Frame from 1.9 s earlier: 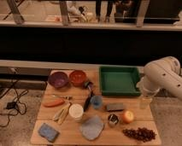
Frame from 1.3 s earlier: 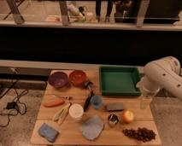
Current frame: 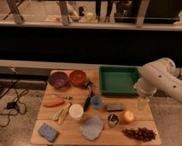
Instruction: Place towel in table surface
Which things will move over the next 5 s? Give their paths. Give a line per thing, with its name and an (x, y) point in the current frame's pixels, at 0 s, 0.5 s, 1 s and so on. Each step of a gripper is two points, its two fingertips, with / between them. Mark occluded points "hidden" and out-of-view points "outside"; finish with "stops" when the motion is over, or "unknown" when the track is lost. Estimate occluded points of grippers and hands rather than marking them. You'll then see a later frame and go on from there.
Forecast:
robot's right gripper: (140, 107)/(135, 87) (135, 112)/(127, 91) (126, 123)/(114, 101) (111, 133)/(97, 112) (104, 141)/(89, 120) (97, 144)/(81, 125) (92, 141)/(77, 123) (95, 133)/(83, 116) (99, 135)/(87, 118) (100, 139)/(87, 123) (99, 140)/(87, 125)

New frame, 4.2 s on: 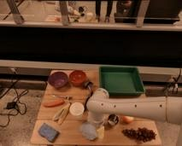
gray towel: (92, 128) (93, 130) (93, 131) (94, 132) (92, 133) (90, 135) (86, 137) (81, 138) (79, 135) (81, 129) (85, 125)
white paper cup: (77, 110) (77, 110) (77, 110) (77, 110) (77, 110) (77, 110) (77, 110) (77, 110) (77, 110) (77, 109) (75, 106)
robot's right gripper: (100, 137)/(88, 120) (100, 141)/(87, 124) (97, 138)/(89, 127) (94, 134)/(92, 131) (93, 134)/(91, 132) (91, 137)/(89, 134) (87, 138)/(85, 135) (82, 140)/(79, 137) (78, 138)/(75, 135) (79, 130)/(77, 127) (86, 126)/(84, 123)

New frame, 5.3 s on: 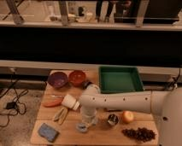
robot's right gripper: (86, 126)/(84, 123) (86, 126)/(84, 123) (86, 126)/(84, 123) (86, 126)/(84, 123) (86, 126)/(84, 123) (86, 126)/(84, 123) (86, 126)/(84, 123) (90, 130)/(81, 120) (92, 132)/(79, 117) stops

